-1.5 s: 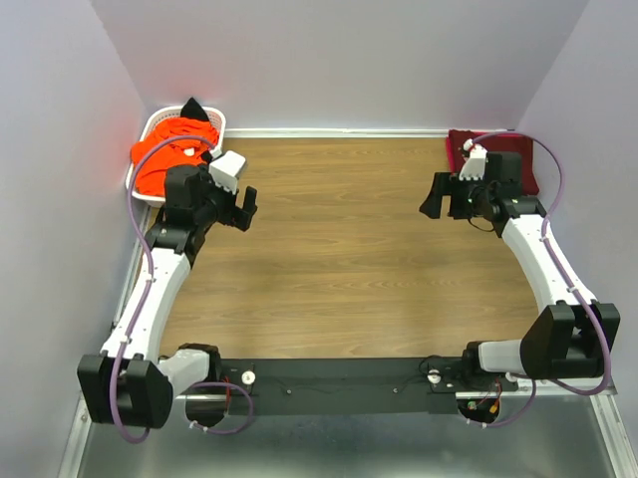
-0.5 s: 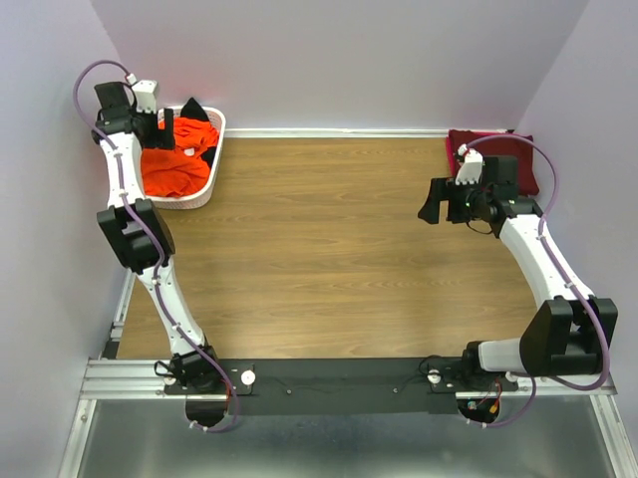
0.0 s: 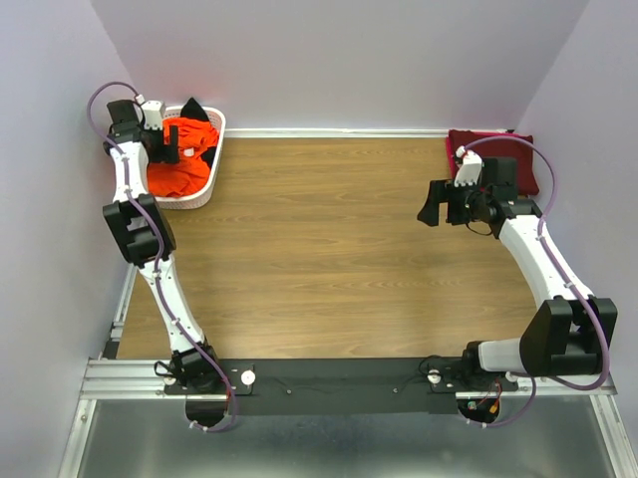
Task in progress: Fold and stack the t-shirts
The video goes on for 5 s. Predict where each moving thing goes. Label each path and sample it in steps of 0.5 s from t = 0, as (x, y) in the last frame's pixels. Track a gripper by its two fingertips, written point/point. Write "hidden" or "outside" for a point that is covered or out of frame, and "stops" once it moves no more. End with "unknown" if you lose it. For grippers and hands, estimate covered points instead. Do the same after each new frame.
orange t-shirt: (173, 156) (166, 113) (158, 69) (235, 145) (298, 217) (295, 218) (295, 218) (300, 216) (345, 217) (369, 225) (339, 234)
robot's left gripper: (149, 157)/(176, 158) (158, 146)/(158, 146) (118, 21)/(118, 21) (227, 41)/(230, 43) (213, 126)/(243, 135) (248, 216)/(263, 233) (268, 252)/(277, 269) (273, 261)/(273, 261) (309, 207)/(309, 207) (296, 171)/(296, 171) (237, 214)/(240, 214)
robot's right gripper: (420, 216)/(446, 213) (419, 216)/(446, 213) (419, 216)/(446, 213) (422, 214)/(449, 211) (421, 217)/(448, 213) (384, 221)/(404, 213) (374, 219)/(388, 214) (374, 216)/(374, 216) (446, 174)/(446, 174) (478, 102)/(478, 102) (338, 180)/(348, 175)

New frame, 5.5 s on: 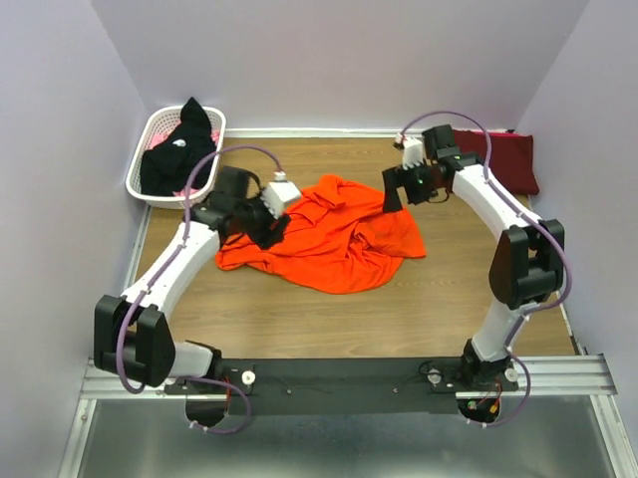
orange t-shirt: (331, 237) (331, 237) (331, 237) (336, 240) (341, 242) (341, 242) (337, 242) (335, 244) (361, 257) (391, 275) (391, 275)
robot's left gripper: (272, 223)/(283, 239) (346, 281)/(345, 297) (372, 288)/(372, 293) (395, 310)/(395, 310) (412, 290)/(407, 302) (376, 261)/(373, 281) (396, 273)/(394, 295) (401, 290)/(401, 291) (459, 309)/(451, 331) (333, 207)/(342, 225) (329, 233)/(336, 250)
robot's right gripper: (384, 211)/(407, 202) (410, 236)/(425, 234) (419, 242)/(419, 242) (423, 230)/(423, 230) (441, 232)/(453, 232) (433, 249)/(443, 250) (430, 252)/(430, 252) (435, 245)/(435, 245) (448, 214)/(448, 214) (448, 218)/(448, 218) (448, 222)/(448, 222)

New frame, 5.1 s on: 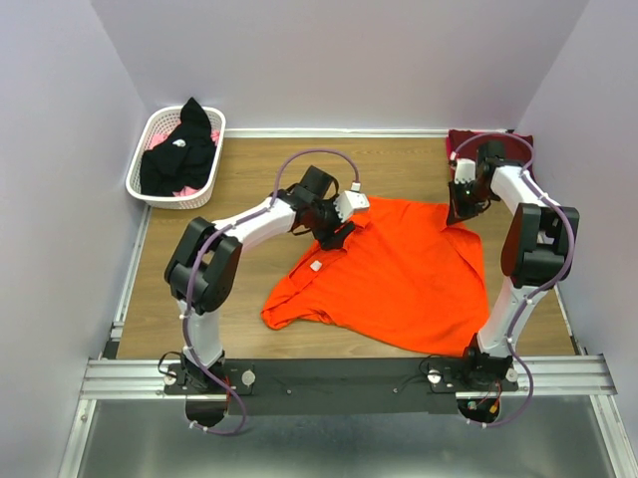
orange t-shirt: (391, 275) (391, 276) (367, 286) (363, 294) (363, 294) (363, 293) (359, 287) (356, 281) stops
robot's left gripper: (334, 230)/(341, 247) (334, 240)/(334, 240) (255, 264)/(255, 264) (248, 227)/(258, 246) (297, 250)/(305, 268) (308, 238)/(308, 238) (241, 154)/(259, 174) (260, 211)/(276, 229) (277, 223)/(288, 238) (282, 229)/(291, 242) (249, 219)/(249, 219)
robot's right gripper: (448, 224)/(448, 224) (448, 225)/(448, 225) (455, 241)/(455, 241) stops

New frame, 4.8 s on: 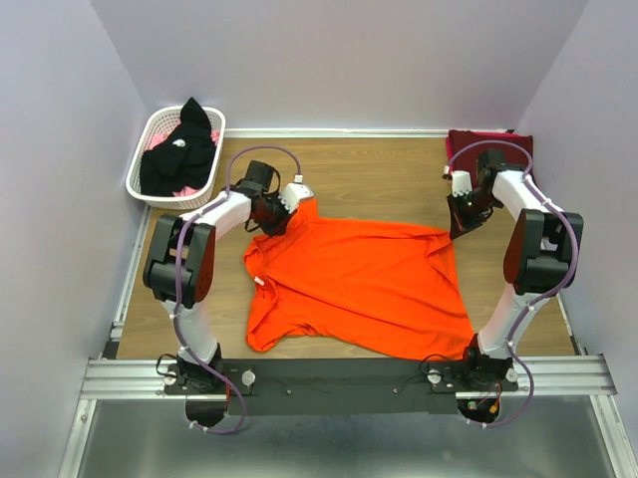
orange t-shirt: (356, 281) (352, 281) (348, 282) (348, 282) (348, 282) (346, 282) (343, 283) stops
robot's left gripper: (283, 232)/(283, 232) (225, 221)/(239, 230) (238, 234)/(251, 246) (248, 226)/(261, 239) (257, 254)/(262, 260) (250, 275)/(250, 276) (260, 190)/(271, 202) (267, 201)/(276, 210) (264, 208)/(273, 216) (257, 221)/(257, 221) (238, 210)/(246, 215)
robot's right gripper: (452, 238)/(452, 238) (450, 236)/(450, 236) (449, 219)/(451, 219) (442, 214)/(453, 212) (441, 249)/(444, 249) (450, 268)/(453, 267) (443, 224)/(451, 222) (423, 245)/(429, 244) (426, 250)/(432, 249) (432, 253)/(437, 252) (436, 256)/(441, 255)

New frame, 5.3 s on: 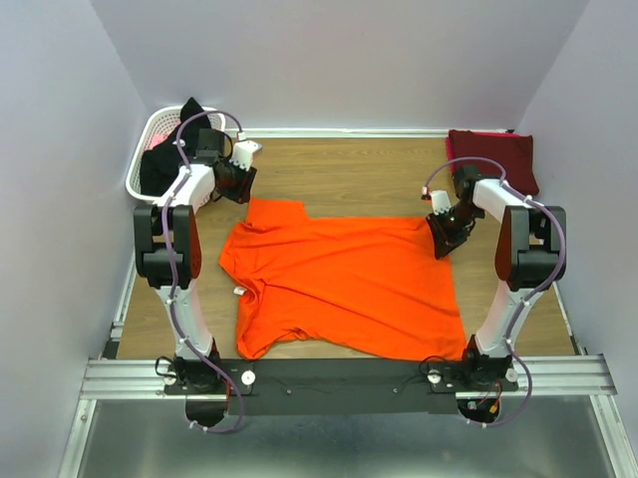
robot's left gripper: (239, 194)/(249, 199) (249, 200)/(258, 205) stops
robot's right gripper: (437, 257)/(441, 256) (437, 231)/(442, 230) (435, 222)/(443, 222) (437, 226)/(438, 226) (425, 263)/(431, 256) (420, 250)/(428, 244) (407, 252)/(416, 248) (407, 253)/(414, 250) (409, 252)/(412, 251) (415, 238)/(415, 238) (420, 229)/(420, 229)

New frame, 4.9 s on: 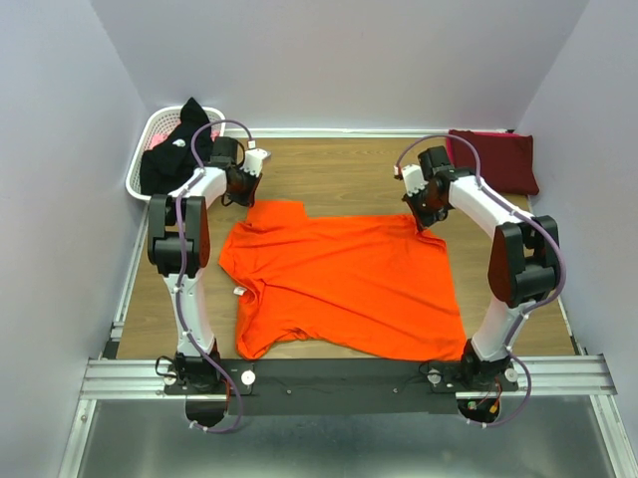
orange t-shirt: (340, 281) (340, 281) (340, 281) (340, 281) (340, 281) (340, 281) (345, 267) (334, 163) (344, 147) (334, 122) (327, 106)
robot's left gripper: (252, 203)/(252, 203) (253, 203)/(253, 203) (253, 203)/(253, 203) (253, 203)/(253, 203) (253, 203)/(253, 203) (253, 203)/(253, 203) (249, 170)/(249, 170) (199, 85)/(199, 85) (156, 87)/(156, 87) (187, 2)/(187, 2) (156, 29)/(156, 29)
robot's right gripper: (420, 229)/(420, 229) (421, 218)/(433, 211) (437, 215)/(446, 212) (436, 212)/(447, 208) (429, 217)/(439, 212) (434, 219)/(434, 219) (437, 187)/(437, 187) (466, 115)/(466, 115) (540, 63)/(540, 63) (493, 44)/(493, 44) (541, 30)/(541, 30)

